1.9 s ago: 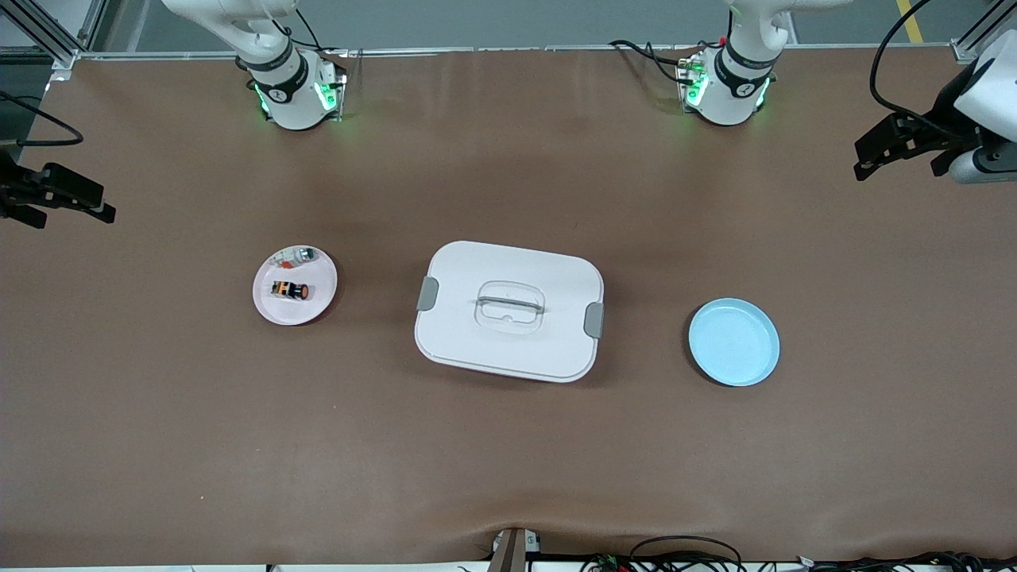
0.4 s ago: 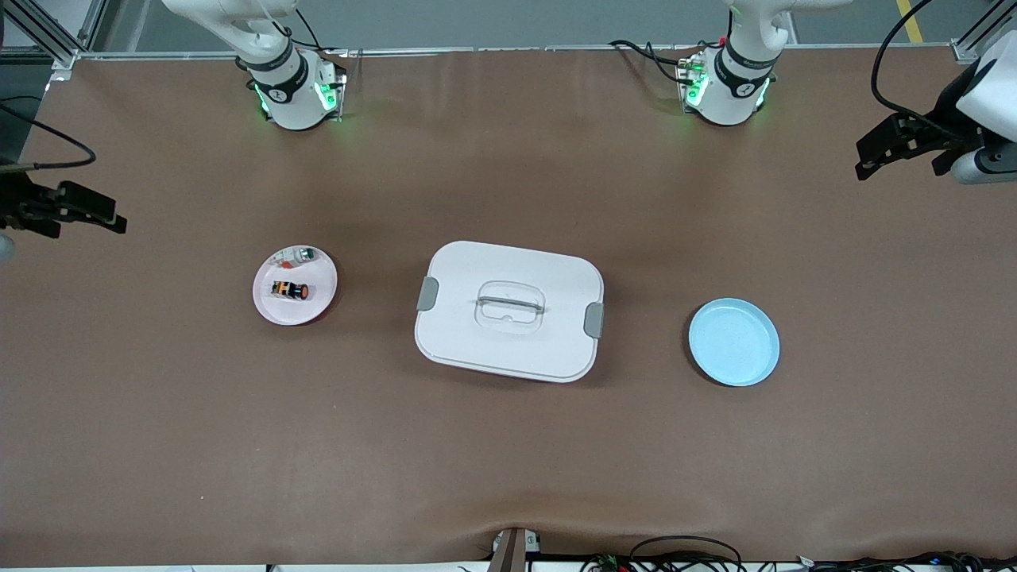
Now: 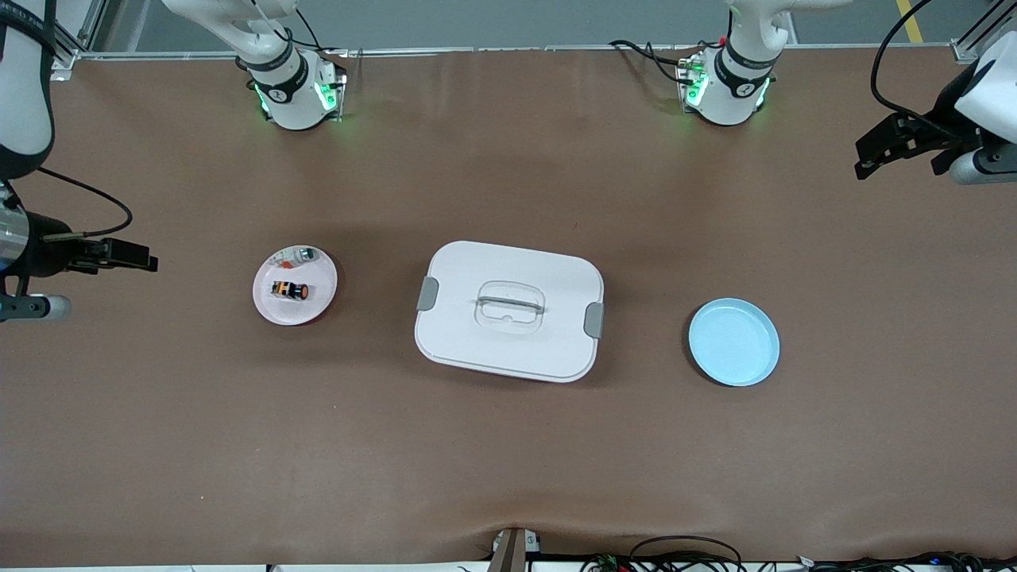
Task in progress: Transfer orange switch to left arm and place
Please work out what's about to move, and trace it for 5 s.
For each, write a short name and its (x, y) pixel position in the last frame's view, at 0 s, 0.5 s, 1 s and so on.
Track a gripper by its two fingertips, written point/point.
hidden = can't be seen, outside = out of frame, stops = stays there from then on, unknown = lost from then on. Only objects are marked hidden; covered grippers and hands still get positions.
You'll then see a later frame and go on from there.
robot's right gripper: (99, 267)/(153, 265) (123, 277)/(172, 277) (183, 278)/(226, 280) (222, 273)/(263, 275) (249, 272)/(289, 275) (247, 281)/(286, 286) (258, 289)/(296, 293) (263, 290)/(301, 295) (266, 289)/(303, 295) (275, 288)/(302, 294) (285, 276)/(312, 287)

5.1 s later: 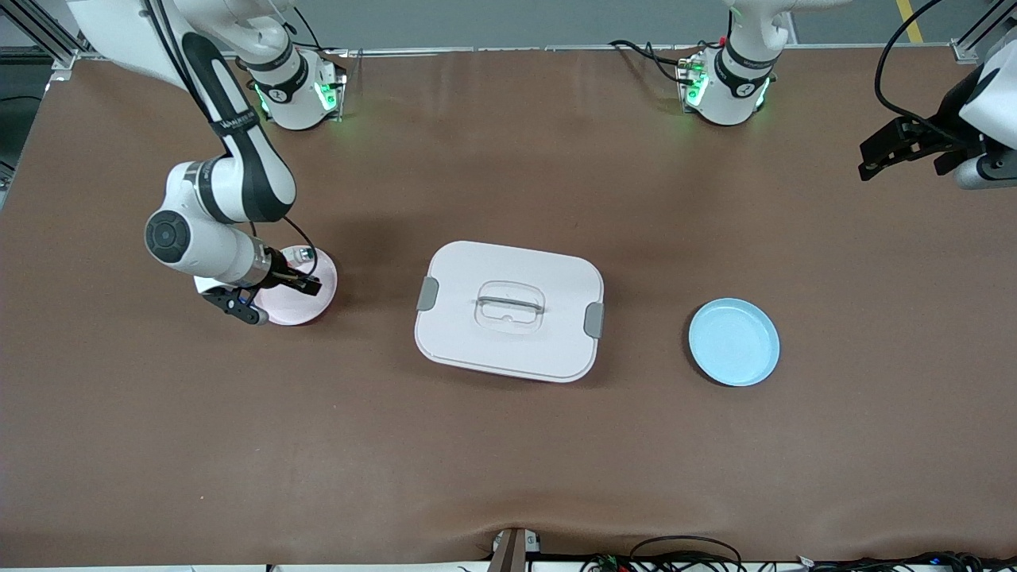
orange and black switch: (303, 284) (341, 278) (408, 255) (491, 234) (558, 248) (570, 248) (582, 248) (591, 248) (593, 250) (596, 251) (606, 258)
robot's left gripper: (864, 175)/(933, 170) (856, 174)/(925, 170) (839, 167)/(908, 167) (791, 158)/(849, 172) (722, 159)/(773, 183) (662, 191)/(706, 218) (618, 203)/(663, 231) (599, 220)/(642, 247) (578, 233)/(612, 254) (578, 236)/(596, 247) (584, 240)/(604, 252)
robot's right gripper: (290, 273)/(316, 287) (330, 265)/(351, 287) (409, 239)/(423, 272) (500, 213)/(508, 254) (564, 230)/(566, 273) (586, 227)/(586, 270) (594, 229)/(593, 273) (598, 226)/(597, 270) (609, 226)/(606, 272) (609, 227)/(607, 272) (598, 217)/(596, 276)

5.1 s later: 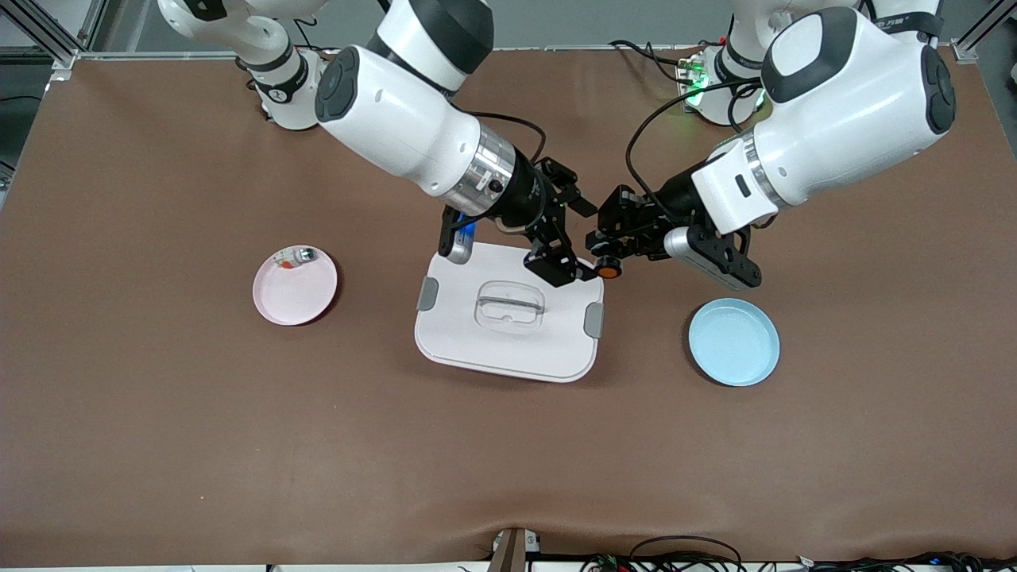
orange and black switch: (607, 259) (636, 270) (672, 281) (708, 292) (744, 304) (755, 310) (753, 321) (745, 326) (739, 332) stops
robot's left gripper: (588, 242)/(608, 254) (615, 255)/(637, 266) (682, 274)/(702, 288) (728, 281)/(745, 298) (744, 293)/(756, 312) (757, 303)/(763, 323) (756, 316)/(759, 335) (744, 321)/(745, 338) (739, 328)/(740, 345) stops
robot's right gripper: (591, 216)/(591, 275) (523, 213)/(544, 265) (397, 211)/(445, 240) (259, 227)/(317, 230) (158, 229)/(219, 225) (133, 229)/(194, 228) (133, 234)/(193, 234) (124, 253)/(184, 254) (122, 239)/(182, 247) (94, 230)/(156, 240) (89, 227)/(152, 237)

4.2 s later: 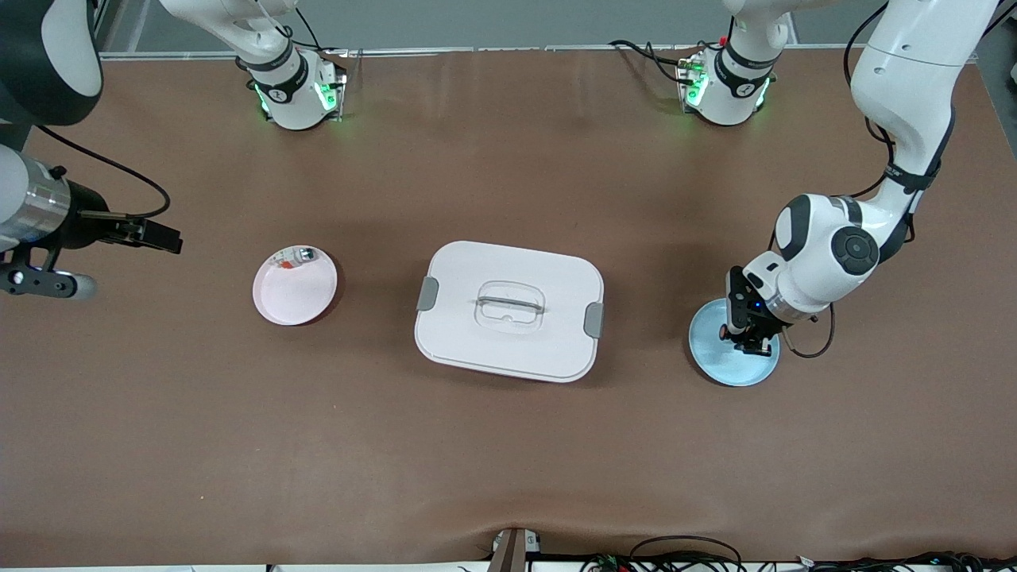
robot's left gripper: (738, 331)/(739, 348) (736, 333)/(736, 349) (738, 333)/(738, 351) (741, 324)/(742, 362) (751, 321)/(759, 362) (769, 298)/(791, 342) (796, 267)/(839, 305) (823, 244)/(880, 274) (838, 222)/(903, 234) (844, 213)/(913, 217) (869, 214)/(941, 216)
robot's right gripper: (116, 237)/(177, 246) (87, 227)/(150, 238) (92, 222)/(154, 233) (90, 218)/(144, 233) (93, 215)/(148, 228) (98, 213)/(156, 224) (89, 211)/(146, 223) (81, 211)/(142, 217) (73, 213)/(138, 214) (67, 218)/(132, 219) (61, 218)/(127, 219)

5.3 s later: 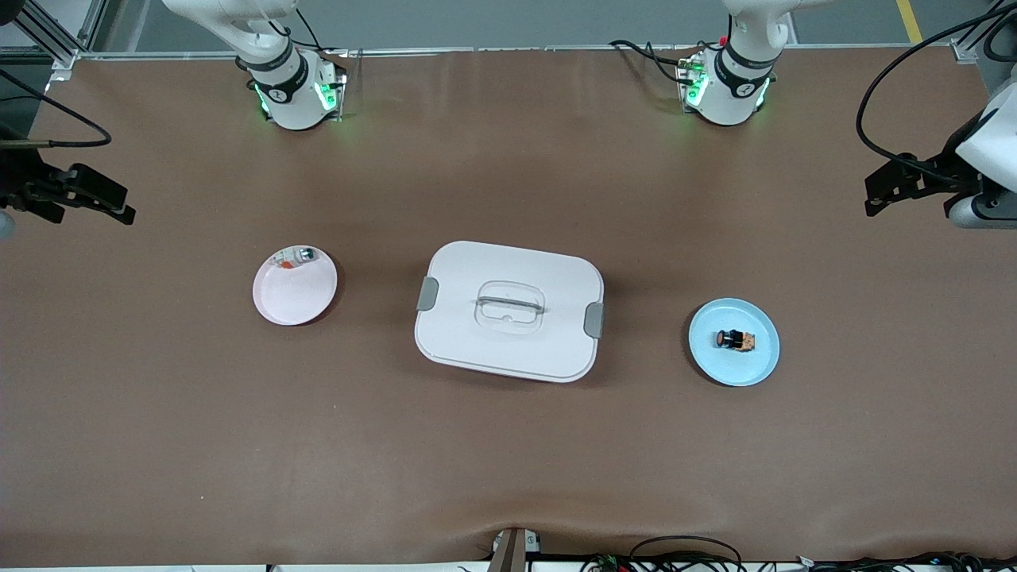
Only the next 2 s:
robot's left gripper: (870, 211)/(943, 212) (877, 186)/(952, 186) (875, 168)/(949, 169) (876, 164)/(950, 164) (867, 164)/(939, 165)

